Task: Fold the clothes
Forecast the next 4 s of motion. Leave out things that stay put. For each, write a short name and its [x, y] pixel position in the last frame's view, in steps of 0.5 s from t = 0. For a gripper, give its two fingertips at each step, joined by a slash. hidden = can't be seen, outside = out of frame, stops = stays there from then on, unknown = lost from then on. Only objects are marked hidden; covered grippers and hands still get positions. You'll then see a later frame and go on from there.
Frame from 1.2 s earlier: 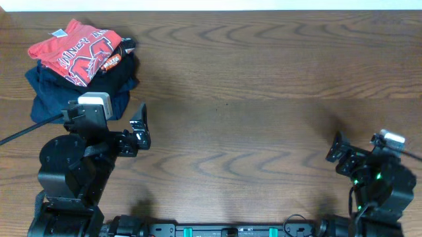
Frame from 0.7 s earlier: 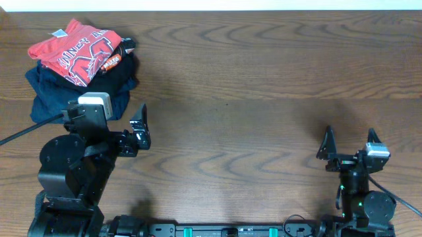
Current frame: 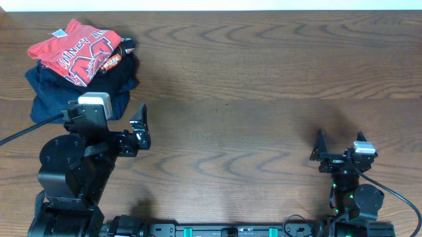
robot's left gripper: [103, 104]/[145, 104] [103, 104]/[145, 104] [103, 104]/[145, 104] [101, 146]/[140, 142] [113, 140]/[148, 137] [112, 129]/[148, 128] [116, 133]/[151, 133] stops

